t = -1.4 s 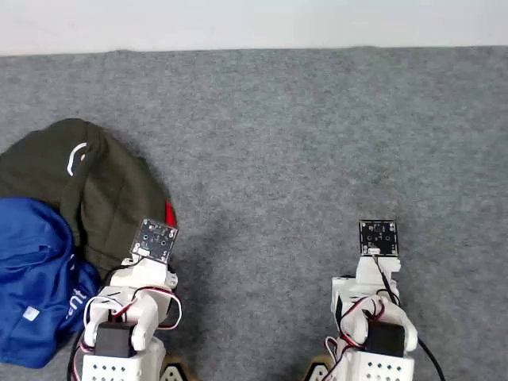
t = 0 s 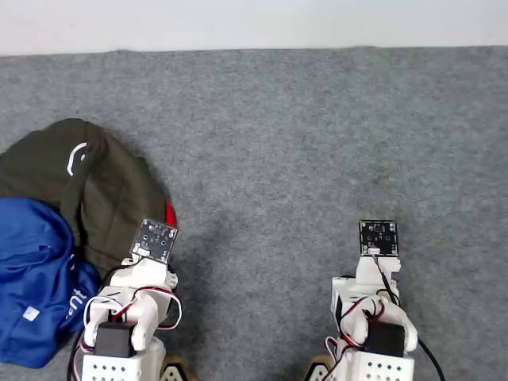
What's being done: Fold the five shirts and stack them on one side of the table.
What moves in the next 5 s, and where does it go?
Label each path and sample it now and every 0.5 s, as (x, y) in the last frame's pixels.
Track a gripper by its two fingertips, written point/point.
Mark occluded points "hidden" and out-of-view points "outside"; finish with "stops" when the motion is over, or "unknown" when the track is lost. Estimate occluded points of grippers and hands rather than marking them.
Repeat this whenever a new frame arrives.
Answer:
left gripper: (148, 263)/(155, 265) (148, 263)/(155, 265) (148, 263)/(155, 265) (148, 263)/(155, 265) (148, 263)/(155, 265) (146, 261)/(152, 264) (135, 248)/(143, 250) (119, 193)/(128, 195) (112, 145)/(127, 149) (60, 170)/(90, 179) (47, 190)/(78, 204)

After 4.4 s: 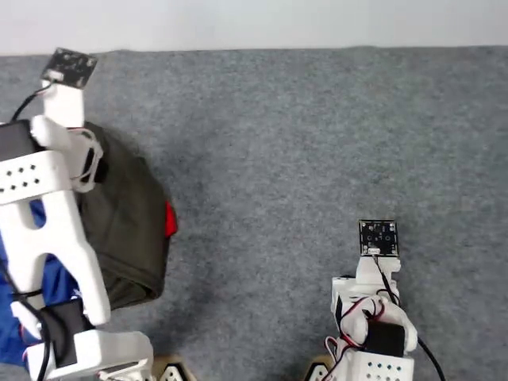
dark olive T-shirt: (94, 206) (94, 206) (94, 206) (93, 208) (101, 183) (198, 188) (229, 177) (233, 171) (236, 169) (240, 172) (240, 172)
left gripper: (63, 165)/(92, 173) (45, 190)/(79, 205) (52, 193)/(75, 202) (67, 199)/(75, 203) (118, 169)/(124, 172) (205, 169)/(211, 173) (247, 154)/(253, 158) (244, 142)/(266, 154) (200, 123)/(230, 133) (152, 170)/(185, 185) (147, 184)/(178, 200)

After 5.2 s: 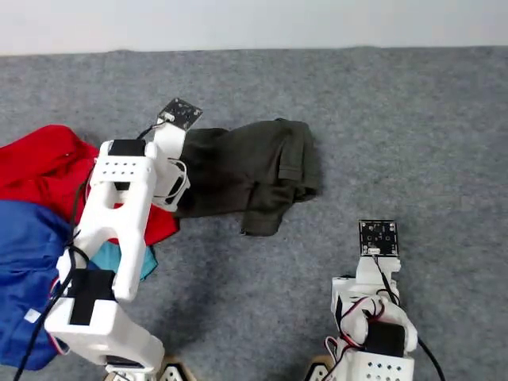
dark olive T-shirt: (240, 172) (241, 172) (245, 174) (248, 177) (247, 180) (244, 182) (240, 182) (236, 182) (233, 181) stops
left gripper: (145, 190)/(175, 206) (161, 195)/(172, 201) (179, 192)/(185, 195) (184, 187)/(190, 191) (173, 189)/(180, 193) (165, 191)/(171, 194) (153, 185)/(160, 188) (141, 179)/(148, 182) (133, 175)/(140, 177) stops
right gripper: (362, 264)/(368, 264) (362, 264)/(368, 264) (362, 264)/(368, 264) (361, 264)/(367, 264) (360, 259)/(369, 259) (347, 248)/(361, 247) (312, 239)/(330, 232) (276, 230)/(299, 217) (258, 221)/(281, 207) (266, 213)/(282, 203) (273, 205)/(283, 199)

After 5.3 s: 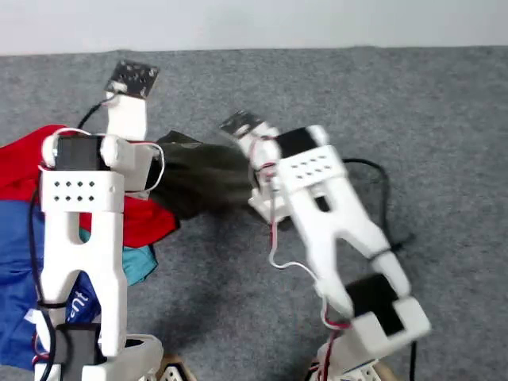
dark olive T-shirt: (229, 179) (256, 183) (275, 201) (294, 219) (261, 209) (252, 179) (262, 176) (270, 197) (275, 206) (277, 195) (281, 179)
left gripper: (133, 170)/(140, 172) (125, 148)/(133, 149) (92, 144)/(102, 146) (59, 140)/(71, 142) (17, 118)/(22, 120) (0, 63)/(8, 64) (23, 42)/(34, 43) (60, 55)/(70, 58) (98, 63)/(107, 66) (136, 61)/(144, 64) (165, 53)/(172, 54)
right gripper: (278, 200)/(284, 196) (357, 175)/(364, 171) (424, 178)/(430, 176) (491, 180)/(495, 181) (506, 157)/(506, 158) (506, 119)/(506, 121) (495, 111)/(497, 112) (472, 126)/(479, 126) (450, 125)/(459, 124) (428, 102)/(436, 100) (412, 72)/(419, 71)

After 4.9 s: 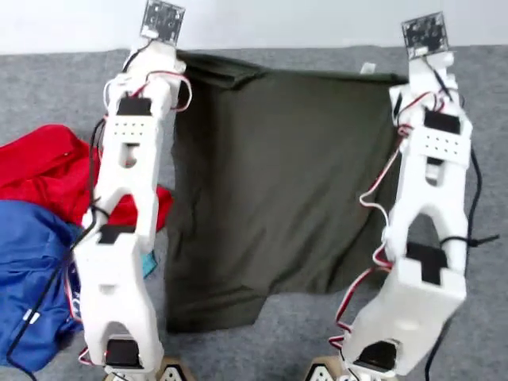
dark olive T-shirt: (279, 187) (282, 189) (281, 209) (281, 219) (281, 227) (280, 234) stops
left gripper: (164, 60)/(171, 62) (158, 62)/(179, 70) (159, 87)/(191, 103) (176, 129)/(202, 147) (189, 190)/(205, 208) (191, 233)/(202, 249) (184, 233)/(197, 250) (177, 234)/(193, 251) (173, 228)/(191, 245) (172, 209)/(194, 226) (172, 196)/(196, 212)
right gripper: (412, 84)/(419, 83) (403, 91)/(422, 86) (394, 139)/(424, 132) (402, 164)/(425, 158) (410, 189)/(423, 185) (410, 217)/(419, 213) (412, 220)/(424, 215) (415, 222)/(429, 216) (411, 222)/(430, 216) (396, 217)/(423, 212) (385, 212)/(414, 208)

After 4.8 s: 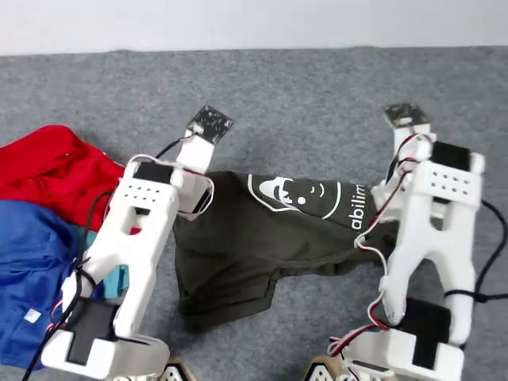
dark olive T-shirt: (280, 236) (280, 236) (281, 235) (288, 227) (296, 217) (295, 217) (294, 217) (292, 217) (294, 216) stops
left gripper: (171, 197)/(196, 213) (172, 195)/(197, 211) (172, 194)/(198, 209) (173, 194)/(198, 210) (173, 195)/(198, 211) (171, 189)/(197, 204) (167, 174)/(193, 187) (163, 159)/(190, 170) stops
right gripper: (386, 214)/(418, 209) (385, 209)/(406, 205) (385, 202)/(397, 199) (391, 178)/(398, 176) (393, 164)/(400, 162) (391, 169)/(398, 168) (391, 169)/(398, 168) (391, 170)/(398, 168) (393, 164)/(401, 162) (393, 159)/(406, 155) (389, 161)/(414, 155)

